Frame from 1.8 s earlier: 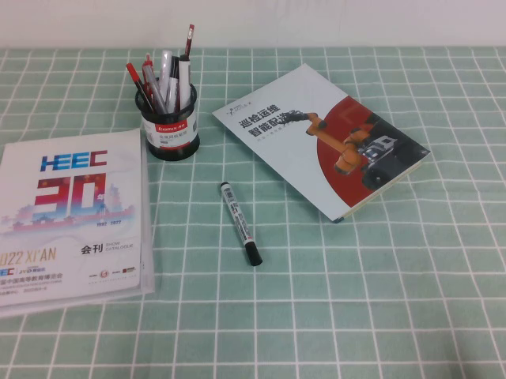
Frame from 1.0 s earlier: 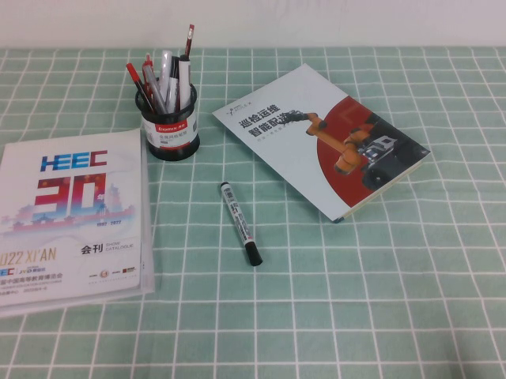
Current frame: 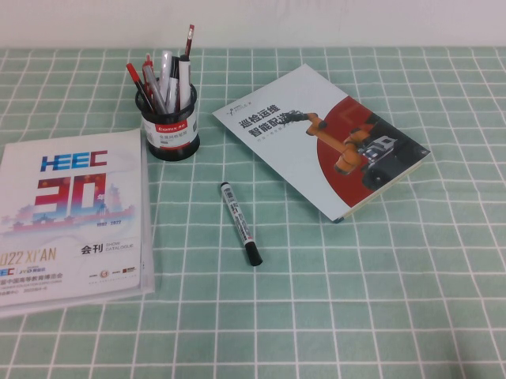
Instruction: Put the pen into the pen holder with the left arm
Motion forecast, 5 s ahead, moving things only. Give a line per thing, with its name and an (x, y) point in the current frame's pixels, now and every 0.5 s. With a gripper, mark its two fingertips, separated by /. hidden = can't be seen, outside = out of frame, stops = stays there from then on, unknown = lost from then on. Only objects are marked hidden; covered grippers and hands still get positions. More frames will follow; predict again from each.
white marker pen with black cap: (240, 223) (240, 223) (240, 223) (240, 223) (240, 223) (240, 223) (240, 223) (240, 223) (240, 223) (232, 225) (236, 211)
robot's left gripper: outside outside (2, 285)/(2, 285) (71, 229)/(71, 229) (208, 231)/(208, 231) (291, 217)/(291, 217) (269, 208)/(292, 212) (223, 217)/(247, 215) (229, 227)/(251, 225) (229, 227)/(238, 228) (234, 211)/(242, 213)

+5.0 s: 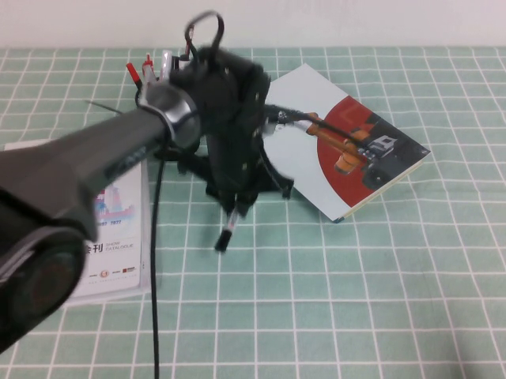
white marker pen with black cap: (236, 211) (213, 155) (191, 98) (169, 42) (168, 56) (168, 78) (167, 90) stops
robot's left gripper: (234, 211)/(242, 213) (233, 142)/(241, 145) (172, 50)/(180, 50) (172, 50)/(179, 50) (169, 66)/(177, 67) (164, 65)/(173, 66) (150, 50)/(172, 52) outside (48, 120)/(48, 120) (42, 232)/(42, 232) outside

